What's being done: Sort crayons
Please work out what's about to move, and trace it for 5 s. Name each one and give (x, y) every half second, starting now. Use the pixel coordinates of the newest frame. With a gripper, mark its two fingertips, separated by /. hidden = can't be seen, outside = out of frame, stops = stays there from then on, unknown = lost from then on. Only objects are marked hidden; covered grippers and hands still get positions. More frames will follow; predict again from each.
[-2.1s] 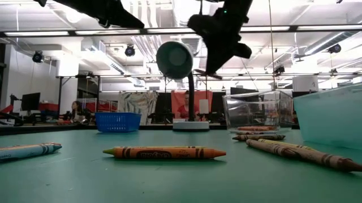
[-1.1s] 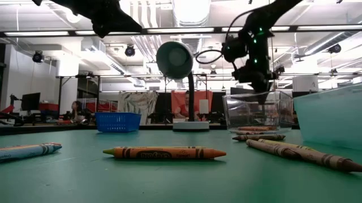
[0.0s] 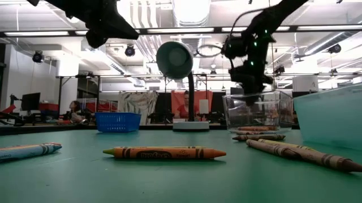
light blue crayon: (20, 152) (20, 152) (20, 152) (20, 152) (20, 152) (20, 152) (20, 152) (27, 154) (33, 156) (40, 157) (41, 157)
red-orange crayon: (22, 149) (22, 149) (22, 149) (22, 149) (22, 149) (22, 149) (22, 149) (25, 149) (29, 150) (33, 150) (33, 150)
robot's left gripper: (136, 36)/(136, 36) (134, 41)/(134, 41) (140, 47)/(140, 47) (100, 69)/(100, 69) (27, 81)/(27, 81) outside (4, 125)/(2, 128) (9, 130)/(8, 133) (8, 141)/(7, 145) (5, 143)/(3, 148) (5, 157)/(4, 159)
robot's right gripper: (249, 104)/(251, 103) (234, 70)/(237, 71) (231, 45)/(232, 49) (241, 32)/(242, 38) (249, 33)/(248, 39) (253, 39)/(251, 45) stops

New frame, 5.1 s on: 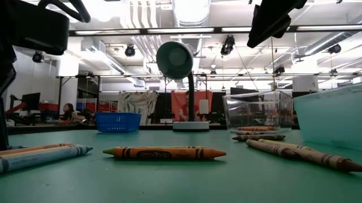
blue crayon: (5, 149) (31, 94) (120, 11) (136, 4) (148, 1) (150, 1) (158, 2) (233, 29) (326, 64) hidden hidden
robot's left gripper: (9, 156)/(9, 156) (69, 92)/(69, 92) outside outside outside outside outside outside outside outside (152, 11)/(152, 2)
robot's right gripper: (252, 40)/(250, 46) (246, 43)/(244, 50) (208, 6)/(205, 15) outside outside outside outside (217, 21)/(217, 21) outside outside outside/(361, 94)

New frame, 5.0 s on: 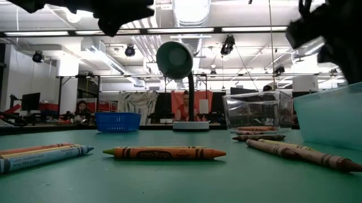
robot's left gripper: (152, 11)/(152, 2) (163, 34)/(164, 29) (198, 58)/(201, 58) (197, 71)/(202, 72) (158, 26)/(161, 23) (136, 15)/(137, 13) (123, 6)/(125, 5) (118, 13)/(119, 14) (118, 19)/(120, 20) (118, 22)/(120, 23) (118, 22)/(120, 23)
robot's right gripper: outside/(361, 94) (266, 49)/(263, 53) (235, 15)/(232, 19) (223, 33)/(225, 36) (235, 85)/(236, 86) (233, 103)/(233, 103) (230, 108)/(230, 108) (227, 110)/(227, 110) (220, 110)/(222, 110) (221, 112)/(227, 112) (232, 113)/(241, 111)

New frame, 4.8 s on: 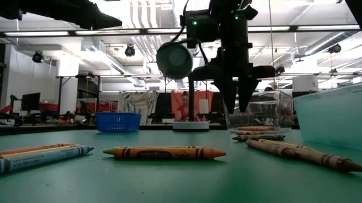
robot's left gripper: (118, 22)/(120, 23) (119, 23)/(121, 24) (119, 23)/(121, 25) (119, 23)/(121, 25) (119, 23)/(121, 25) (118, 23)/(121, 25) (122, 20)/(121, 19) (124, 38)/(124, 38) (131, 38)/(131, 38) (130, 34)/(130, 34) (130, 34)/(130, 34)
robot's right gripper: (232, 112)/(242, 111) (229, 117)/(237, 116) (233, 130)/(241, 127) (234, 130)/(242, 127) (236, 132)/(244, 129) (229, 124)/(232, 123) (237, 122)/(237, 122) (244, 122)/(244, 122) (237, 126)/(237, 126) (243, 127)/(243, 127) (228, 126)/(228, 126)

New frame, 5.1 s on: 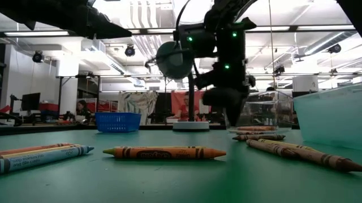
brown crayon: (244, 133) (240, 133) (221, 133) (206, 133) (201, 133) (206, 133) (209, 133) (210, 133) (210, 133) (192, 110) (130, 97)
robot's left gripper: (130, 34)/(130, 34) (130, 34)/(130, 34) (130, 29)/(130, 29) (131, 31)/(131, 31) (153, 54)/(154, 52) (184, 89)/(191, 85) (203, 115)/(213, 113) (204, 130)/(213, 130) (205, 132)/(205, 132) (190, 108)/(190, 108) (124, 91)/(124, 91)
robot's right gripper: (234, 124)/(234, 124) (242, 131)/(242, 131) (225, 123)/(225, 123) (224, 103)/(224, 103) (223, 75)/(223, 75) (228, 51)/(228, 51) (230, 56)/(230, 56) stops

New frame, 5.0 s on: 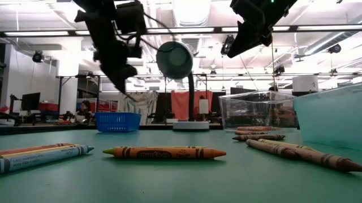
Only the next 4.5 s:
brown crayon: (130, 97) (113, 99) hidden hidden hidden hidden hidden hidden hidden hidden
robot's left gripper: (124, 91)/(124, 91) (109, 95)/(110, 95) (109, 94)/(111, 96) (123, 71)/(126, 73) (132, 48)/(132, 50) (127, 39)/(127, 41) (114, 32)/(114, 33) (105, 25)/(105, 25) stops
robot's right gripper: (229, 56)/(229, 56) (228, 56)/(228, 56) (228, 56)/(228, 56) (224, 54)/(224, 54) (218, 71)/(218, 71) (241, 84)/(241, 84) (242, 107)/(242, 107) (246, 123)/(246, 123) (250, 127)/(241, 126) (245, 131)/(237, 131)

